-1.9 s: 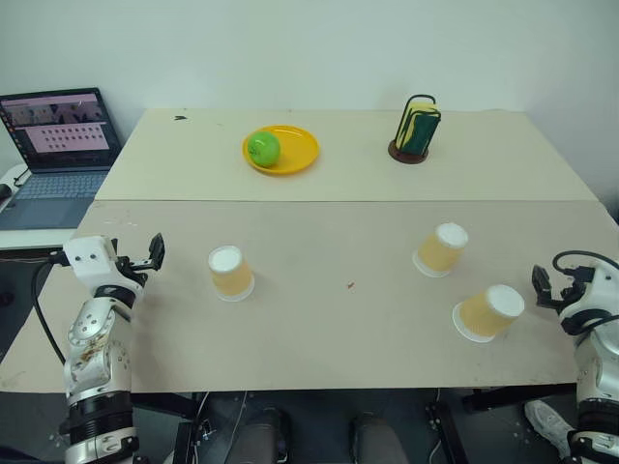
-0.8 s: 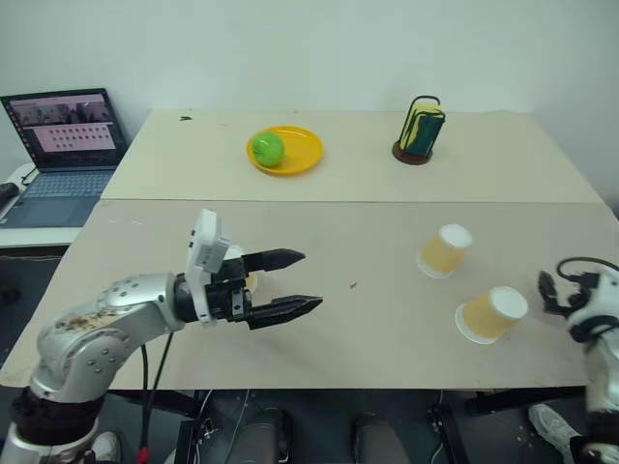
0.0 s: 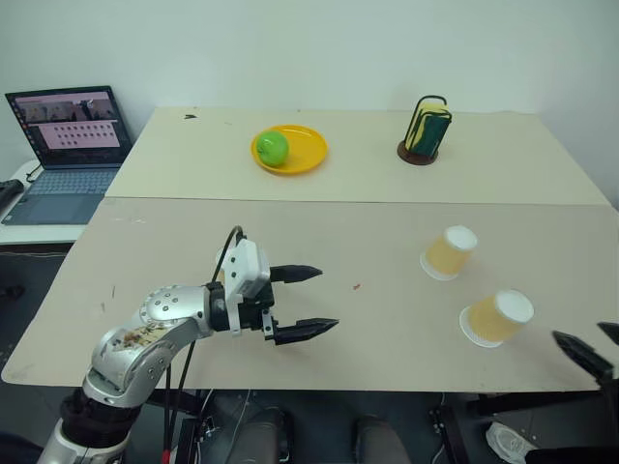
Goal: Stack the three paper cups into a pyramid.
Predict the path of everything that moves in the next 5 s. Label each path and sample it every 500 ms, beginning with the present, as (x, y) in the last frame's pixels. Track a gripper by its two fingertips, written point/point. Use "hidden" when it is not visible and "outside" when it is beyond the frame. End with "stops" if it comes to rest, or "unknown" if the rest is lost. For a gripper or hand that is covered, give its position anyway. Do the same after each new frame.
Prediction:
yellow paper cup: (493, 316) (493, 316) (493, 316) (498, 314) (500, 313) (498, 314) (488, 299) (422, 248) (349, 270) stops
left gripper: (323, 272)/(339, 321) (324, 270)/(339, 319) (320, 269)/(339, 316) (319, 270)/(338, 317) (318, 271)/(338, 317) (318, 270)/(338, 317) (317, 269)/(337, 316) (300, 275)/(320, 321) (285, 278)/(307, 325) (273, 275)/(297, 319) (272, 270)/(297, 314)
right gripper: (552, 332)/(597, 323) (494, 328)/(533, 314) (481, 303)/(520, 288) (480, 304)/(522, 289) (477, 301)/(519, 286) (479, 298)/(516, 285) (471, 283)/(509, 269) (407, 243)/(430, 212) (333, 268)/(344, 241) (328, 273)/(337, 246) (327, 274)/(338, 244)

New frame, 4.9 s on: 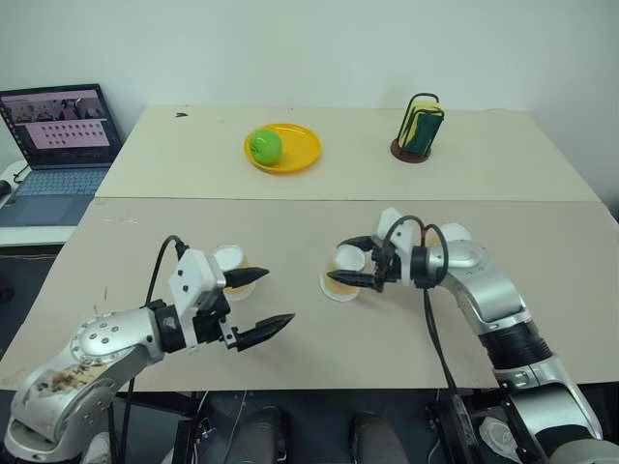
yellow paper cup: (445, 251) (445, 251) (445, 251) (445, 251) (445, 251) (445, 251) (445, 251) (423, 261) (396, 274) (390, 278) (391, 281)
left gripper: (270, 271)/(295, 314) (279, 269)/(304, 313) (297, 271)/(318, 318) (313, 270)/(331, 318) (325, 270)/(341, 318) (321, 270)/(338, 318) (317, 270)/(335, 318) (316, 272)/(335, 319) (314, 273)/(332, 320) (308, 274)/(327, 321) (306, 275)/(325, 322)
right gripper: (327, 274)/(337, 246) (329, 274)/(341, 240) (352, 264)/(371, 227) (397, 247)/(425, 224) (431, 231)/(467, 221) (431, 233)/(465, 224) (431, 235)/(462, 226) (409, 252)/(436, 232) (383, 270)/(404, 242) (376, 275)/(395, 247) (375, 279)/(394, 250)

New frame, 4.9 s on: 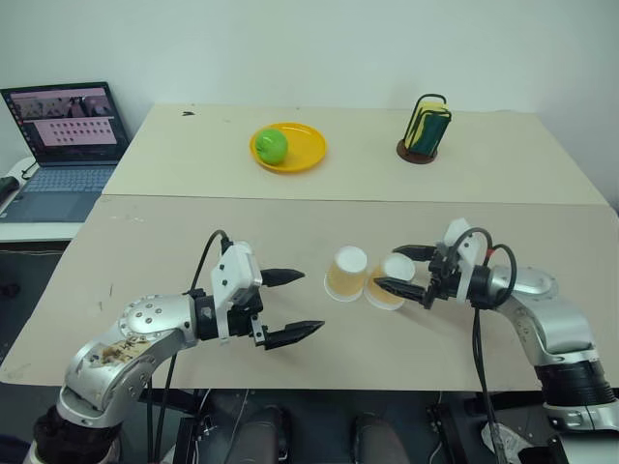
yellow paper cup: (390, 281) (394, 281) (397, 281) (397, 281) (397, 281) (397, 281) (402, 283) stops
yellow paper cup: (235, 273) (235, 273) (235, 273) (235, 273) (235, 273) (235, 273) (247, 268) stops
left gripper: (306, 275)/(325, 322) (306, 275)/(326, 323) (307, 275)/(326, 323) (307, 273)/(326, 322) (308, 273)/(327, 321) (303, 276)/(323, 322) (223, 203)/(269, 228) (215, 201)/(263, 220) (231, 223)/(274, 241) (239, 233)/(280, 251) (236, 236)/(275, 252)
right gripper: (373, 279)/(392, 250) (384, 279)/(402, 249) (401, 280)/(420, 249) (434, 282)/(455, 254) (416, 285)/(439, 260) (449, 289)/(471, 257) (427, 284)/(444, 244) (425, 279)/(442, 238) (432, 274)/(451, 235) (439, 272)/(459, 233) (440, 275)/(459, 237)

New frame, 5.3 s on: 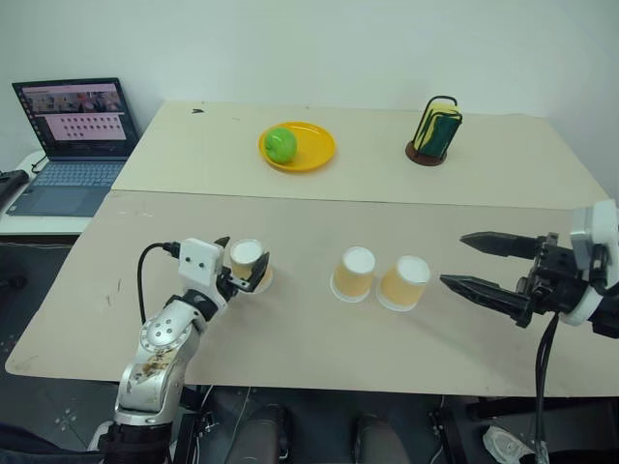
yellow paper cup: (250, 267) (253, 253) (270, 202) (354, 210) (406, 235) (405, 240) (396, 238) (395, 242) stops
left gripper: (230, 237)/(269, 251) (236, 223)/(272, 236) (255, 170)/(291, 188) (357, 174)/(380, 202) (424, 199)/(433, 232) (423, 206)/(431, 240) (413, 204)/(421, 235) (413, 208)/(421, 241) (406, 207)/(417, 251) (396, 209)/(406, 253) (384, 212)/(392, 254)
right gripper: (440, 276)/(459, 239) (441, 280)/(461, 241) (440, 282)/(462, 244) (441, 286)/(468, 250) (443, 295)/(476, 261) (446, 296)/(482, 264) (446, 291)/(483, 259) (446, 296)/(482, 265) (446, 293)/(482, 262) (444, 292)/(479, 260) (443, 289)/(477, 258)

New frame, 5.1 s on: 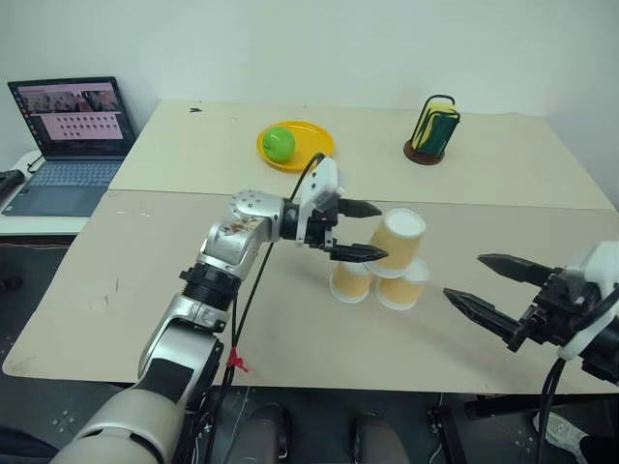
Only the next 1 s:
left gripper: (382, 213)/(389, 254) (274, 217)/(294, 248) (140, 242)/(186, 240)
right gripper: (443, 289)/(477, 257) (459, 275)/(494, 250) (502, 236)/(547, 236)

